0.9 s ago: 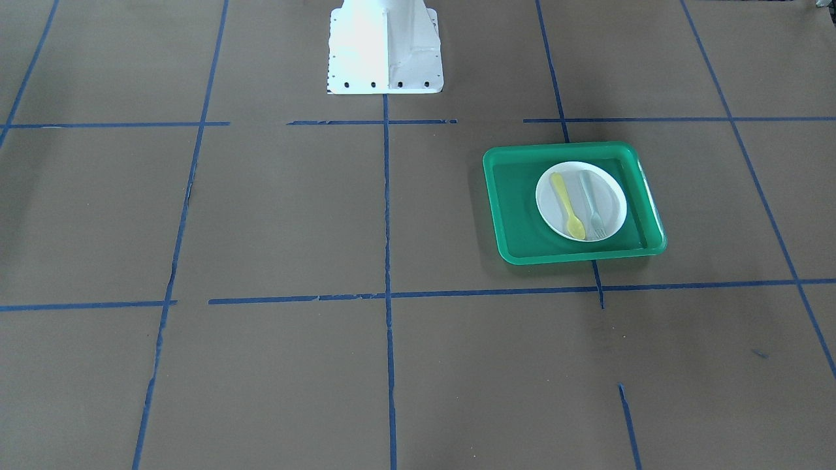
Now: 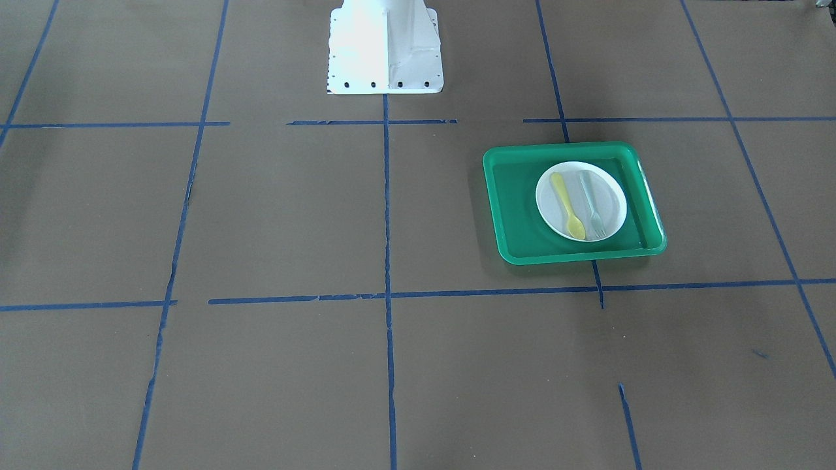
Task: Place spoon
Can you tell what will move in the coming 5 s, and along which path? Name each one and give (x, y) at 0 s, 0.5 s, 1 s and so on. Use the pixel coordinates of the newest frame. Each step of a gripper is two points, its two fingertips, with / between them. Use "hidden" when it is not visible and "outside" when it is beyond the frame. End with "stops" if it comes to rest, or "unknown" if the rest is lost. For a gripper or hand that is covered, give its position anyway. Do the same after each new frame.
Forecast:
yellow plastic spoon: (570, 209) (570, 209) (570, 209) (570, 209) (570, 209) (570, 209) (570, 210) (568, 210) (555, 210) (542, 213) (529, 217)
robot's left gripper: outside outside/(788, 161) (686, 195)/(641, 189) (609, 207)/(569, 206) (587, 211)/(560, 211) (575, 208)/(553, 209) (573, 209)/(558, 210) (571, 209)/(564, 209) (561, 206)/(554, 207) (537, 216)/(530, 217) (531, 214)/(521, 215)

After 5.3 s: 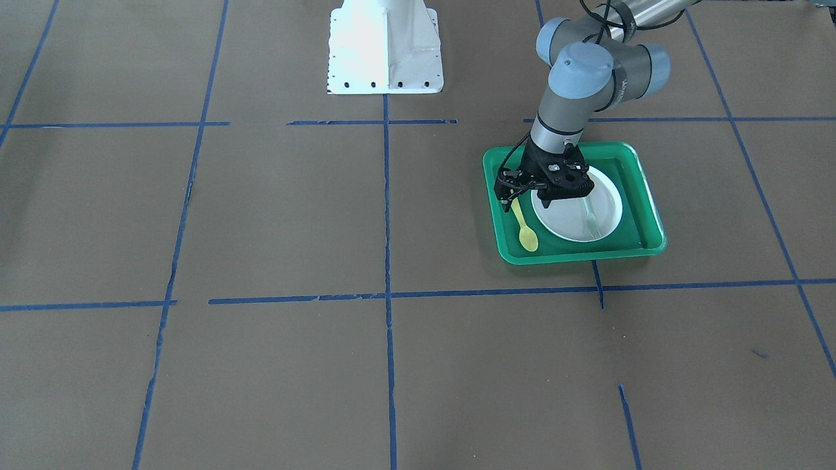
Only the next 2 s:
robot's left gripper: (543, 208)/(508, 212) (620, 207)/(573, 206) (830, 202)/(769, 198) outside outside

